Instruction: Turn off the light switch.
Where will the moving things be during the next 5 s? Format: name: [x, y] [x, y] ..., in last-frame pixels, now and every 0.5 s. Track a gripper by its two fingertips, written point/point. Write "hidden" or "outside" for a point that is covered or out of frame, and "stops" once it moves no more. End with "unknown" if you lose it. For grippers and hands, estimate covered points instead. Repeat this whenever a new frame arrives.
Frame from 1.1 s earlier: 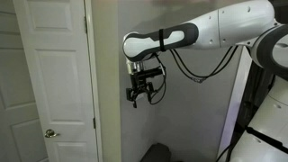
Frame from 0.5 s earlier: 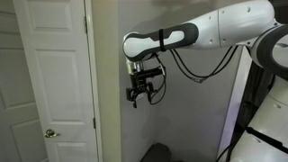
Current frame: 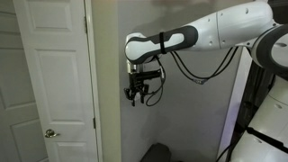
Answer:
black robot gripper: [133, 106]/[143, 103] [137, 104]/[142, 102] [140, 102]/[142, 101] [140, 98]/[141, 97] [140, 95]/[141, 95] [137, 92]/[139, 92] [140, 96]/[142, 96] [143, 99]/[145, 99] [148, 104]/[150, 104] [151, 106]/[153, 106] [152, 106]/[153, 106]

